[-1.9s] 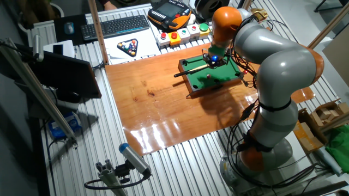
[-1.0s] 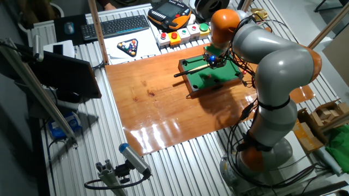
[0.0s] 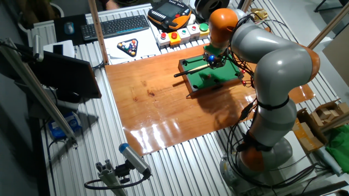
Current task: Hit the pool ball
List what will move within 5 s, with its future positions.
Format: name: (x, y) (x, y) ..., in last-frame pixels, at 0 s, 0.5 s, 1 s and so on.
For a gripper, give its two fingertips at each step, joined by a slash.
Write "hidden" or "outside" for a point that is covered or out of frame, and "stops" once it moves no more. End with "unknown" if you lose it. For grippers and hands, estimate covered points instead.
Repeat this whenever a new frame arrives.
gripper: (210, 67)/(210, 67) (210, 67)/(210, 67) (207, 64)/(207, 64) (205, 64)/(205, 64) (204, 64)/(204, 64) (203, 64)/(203, 64) (200, 63)/(201, 66) (197, 62)/(201, 69) stops

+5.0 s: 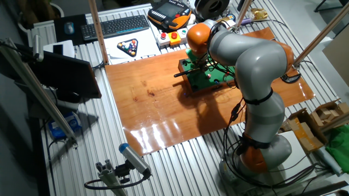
small pool cue with black handle: (198, 69) (198, 69) (199, 68) (199, 64) (197, 64) (192, 63) (189, 63) (188, 64) (187, 64) (186, 64) (184, 64)
gripper: (197, 64)/(200, 70) (197, 65)/(200, 70) (198, 66)/(200, 68) (201, 64)/(202, 66) (197, 62)/(198, 64) (194, 63)/(194, 65) (192, 63)/(192, 65) (190, 64)/(190, 66) stops

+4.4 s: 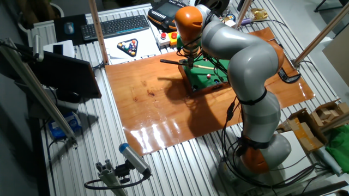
small pool cue with black handle: (187, 64) (184, 64) (182, 64) (180, 63) (179, 62) stops
gripper: (190, 65)/(190, 67) (189, 64)/(189, 66) (183, 64)/(183, 66) (181, 64)/(181, 66) stops

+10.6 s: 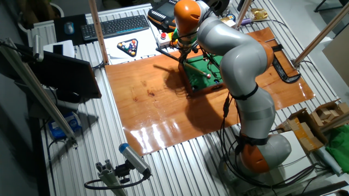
small pool cue with black handle: (182, 62) (182, 62) (183, 62) (186, 63) (186, 62) (187, 62) (189, 64) (194, 65) (195, 66) stops
gripper: (183, 62)/(182, 64) (183, 62)/(182, 64) (184, 62)/(183, 64) (187, 62)/(186, 64) (187, 62)/(186, 64) (189, 63)/(189, 65) (193, 64)/(193, 66) (195, 65)/(196, 66) stops

